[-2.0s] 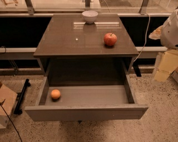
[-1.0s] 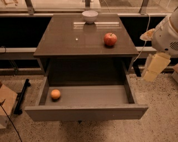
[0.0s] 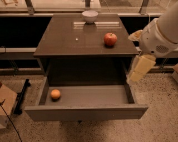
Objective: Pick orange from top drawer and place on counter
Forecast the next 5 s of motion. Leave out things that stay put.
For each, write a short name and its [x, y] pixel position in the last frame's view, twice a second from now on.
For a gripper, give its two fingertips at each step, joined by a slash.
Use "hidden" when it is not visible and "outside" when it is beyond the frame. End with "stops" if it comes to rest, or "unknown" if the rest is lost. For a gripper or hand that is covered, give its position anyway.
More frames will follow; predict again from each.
robot gripper: [131, 82]/[128, 38] [118, 81]/[117, 39] [105, 80]/[105, 41] [100, 81]/[102, 43] [96, 81]/[99, 46] [91, 82]/[96, 49] [85, 84]/[92, 53] [83, 86]/[88, 55] [76, 91]/[81, 62] [72, 93]/[76, 65] [66, 95]/[70, 69]

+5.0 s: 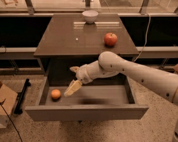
orange: [56, 94] [56, 94] [56, 94] [56, 94] [56, 94] [56, 94] [56, 93] [63, 88] [72, 80] [79, 71] [83, 60]
robot gripper: [66, 95]/[70, 69] [60, 98]/[64, 72] [55, 101]/[60, 75] [53, 101]/[58, 79] [51, 101]/[56, 82] [50, 100]/[55, 85] [51, 96]/[55, 87] [58, 90]/[61, 82] [66, 82]/[69, 74] [73, 73]/[76, 64] [77, 62]/[80, 52]

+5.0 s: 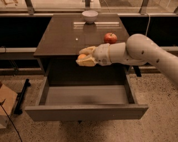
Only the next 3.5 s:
orange: [83, 60] [80, 45] [78, 40] [76, 41] [74, 42] stops
robot gripper: [77, 62]/[80, 52] [74, 47]/[77, 37] [72, 42]/[74, 33] [69, 42]/[73, 34] [67, 42]/[71, 35] [66, 42]/[70, 36] [65, 42]/[70, 36] [64, 47]/[72, 35]

